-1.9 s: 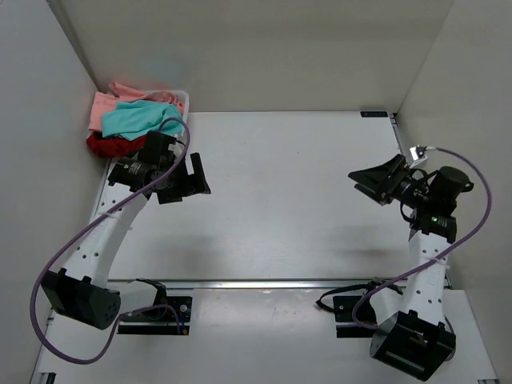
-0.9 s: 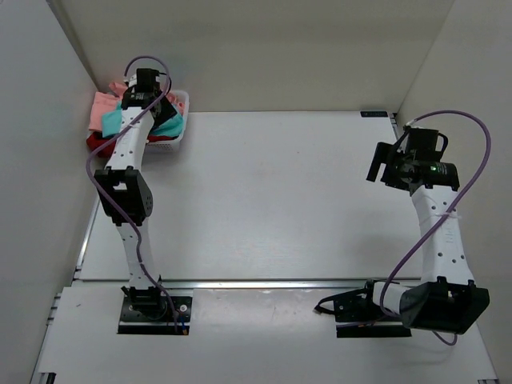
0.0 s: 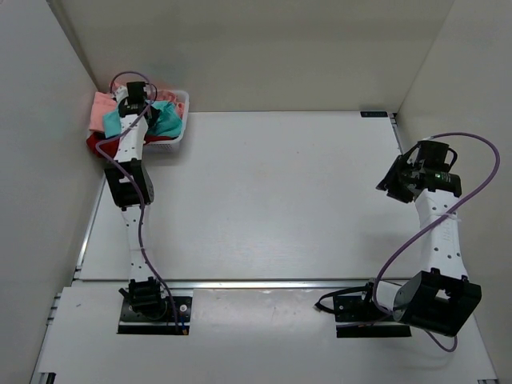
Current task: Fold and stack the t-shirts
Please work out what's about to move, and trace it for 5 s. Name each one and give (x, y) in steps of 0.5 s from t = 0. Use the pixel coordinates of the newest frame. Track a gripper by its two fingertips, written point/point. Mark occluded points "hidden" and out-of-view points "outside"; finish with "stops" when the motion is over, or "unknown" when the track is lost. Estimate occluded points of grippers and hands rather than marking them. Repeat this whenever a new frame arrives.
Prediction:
teal t-shirt: (145, 119) (170, 107) (232, 107) (245, 156) (251, 182) (251, 182) (252, 182) (258, 175) (270, 142) (278, 158) (283, 157)
robot's left gripper: (155, 120)/(155, 120) (159, 66)/(159, 66) (221, 96)/(224, 92) (217, 195)/(229, 178) (223, 167)/(237, 160) (244, 153)/(263, 145) (259, 171)/(278, 166) (227, 177)/(245, 169) (212, 191)/(234, 183) (223, 173)/(242, 163) (235, 165)/(235, 165)
robot's right gripper: (380, 187)/(390, 193) (388, 196)/(394, 198) (369, 192)/(377, 195) (302, 190)/(323, 192) (292, 173)/(313, 182) (297, 186)/(298, 187) (288, 187)/(307, 197) (291, 156)/(293, 157) (282, 84)/(284, 84) (286, 105)/(289, 105) (307, 106)/(309, 106)

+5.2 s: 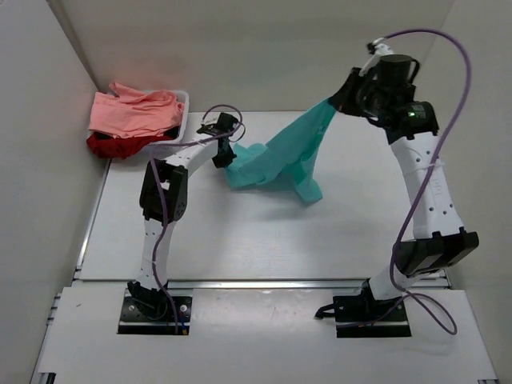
teal t-shirt: (285, 156) (294, 144) (298, 179) (285, 185) (284, 186) (284, 186) (290, 172) (305, 136) (303, 159) (280, 165) (278, 138)
robot's left gripper: (225, 165)/(225, 165) (157, 123)/(157, 123) (198, 140)/(205, 134) (194, 179)/(205, 172) (190, 173)/(205, 166) (199, 169)/(199, 169) (194, 183)/(194, 183) (196, 102)/(196, 102) (188, 132)/(188, 132) (193, 98)/(193, 98) (179, 84)/(179, 84)
robot's right gripper: (331, 99)/(334, 100) (416, 123)/(419, 124) (368, 117)/(372, 119) (340, 157)/(359, 165) (313, 211)/(338, 217) (308, 223)/(334, 229) (306, 236)/(309, 237) (361, 96)/(364, 97) (382, 114)/(384, 115) (368, 91)/(370, 92) (370, 78)/(372, 79)

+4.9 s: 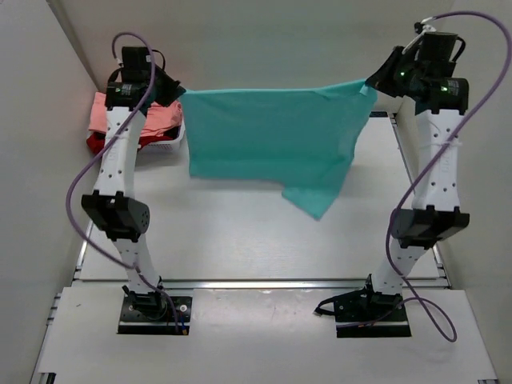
teal t-shirt: (280, 139) (268, 135) (270, 194) (270, 192) (273, 180) (272, 176) (270, 175) (267, 174) (267, 175) (265, 190) (261, 222)
robot's left gripper: (184, 89)/(184, 89) (190, 162)/(190, 162) (192, 238)/(192, 238) (197, 217)/(197, 217) (199, 206)/(199, 206) (197, 201)/(197, 201) (191, 197)/(191, 197) (176, 192)/(183, 184) (203, 189)/(209, 185) (193, 219)/(199, 216) (185, 251)/(193, 246)
robot's right gripper: (367, 80)/(369, 81) (352, 160)/(354, 161) (343, 249)/(345, 249) (340, 218)/(342, 219) (338, 189)/(339, 190) (331, 179)/(333, 180) (322, 167)/(324, 168) (320, 163)/(339, 167) (312, 190)/(328, 192) (311, 219)/(327, 220) (318, 249)/(336, 252)

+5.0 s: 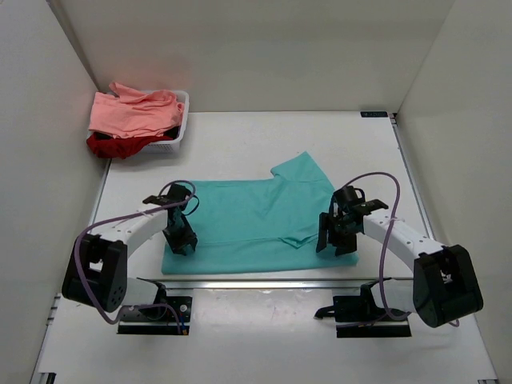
teal t-shirt: (261, 222) (261, 222) (261, 222) (260, 222) (259, 221) (258, 218) (260, 221) (257, 232) (257, 236) stops
robot's left gripper: (186, 252)/(193, 248) (178, 202)/(188, 195) (172, 191)/(183, 184) (175, 191)/(182, 186) (175, 190)/(185, 183) (180, 184)/(180, 184) (184, 192)/(184, 192) (178, 201)/(178, 201) (176, 212)/(176, 212) (173, 222)/(176, 220) (178, 202)/(187, 197)
robot's right gripper: (318, 249)/(336, 252) (309, 173)/(327, 177) (306, 145)/(325, 149) (300, 159)/(315, 161) (302, 161)/(306, 162) (306, 161)/(308, 161) (315, 164)/(317, 164) (317, 205)/(319, 205) (323, 218)/(325, 218) (324, 229)/(327, 230) (318, 232)/(334, 235)

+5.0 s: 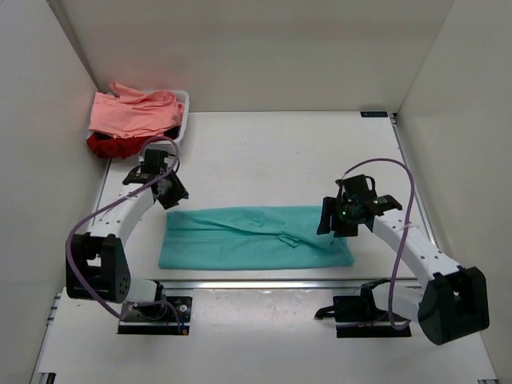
teal t-shirt: (256, 238) (255, 239) (253, 239) (251, 237) (243, 222) (248, 209) (248, 209) (248, 207) (238, 200) (239, 200) (249, 198)
robot's left gripper: (178, 202)/(187, 197) (189, 223)/(193, 221) (184, 226)/(185, 226) (180, 230)/(189, 226) (201, 232)/(203, 231) (227, 205)/(232, 203) (250, 158)/(254, 157) (256, 162)/(260, 160) (238, 155)/(242, 152) stops
robot's right gripper: (318, 232)/(334, 235) (314, 237)/(326, 239) (308, 238)/(321, 239) (308, 238)/(321, 239) (282, 184)/(295, 185) (286, 142)/(301, 142) (256, 207)/(269, 202) (243, 254)/(254, 249) (272, 231)/(284, 228) (234, 244)/(243, 239) (256, 241)/(265, 237)

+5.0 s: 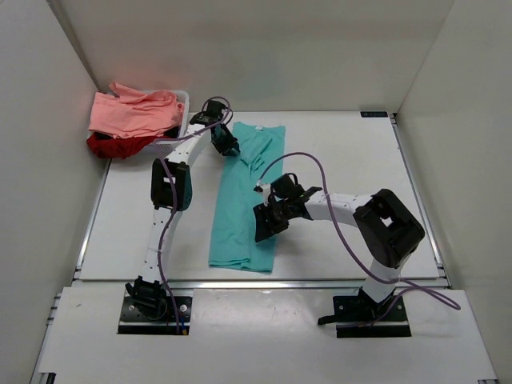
teal t-shirt: (249, 198) (253, 198) (253, 198) (253, 198) (253, 197) (254, 196) (257, 178) (258, 173) stops
robot's left gripper: (235, 154)/(238, 152) (236, 144)/(244, 136) (208, 221)/(224, 218) (202, 256)/(220, 253) (218, 258)/(221, 258) (227, 248)/(227, 248) (229, 196)/(229, 196) (226, 179)/(229, 177) (220, 193)/(227, 187) (224, 213)/(232, 207) (232, 204)/(232, 204)
robot's right gripper: (256, 241)/(265, 237) (263, 239)/(276, 231) (282, 244)/(299, 241) (271, 267)/(288, 269) (271, 266)/(273, 266) (269, 255)/(271, 255) (282, 206)/(284, 207) (281, 174)/(290, 179) (284, 192)/(296, 196) (279, 211)/(292, 215) (283, 205)/(285, 206)

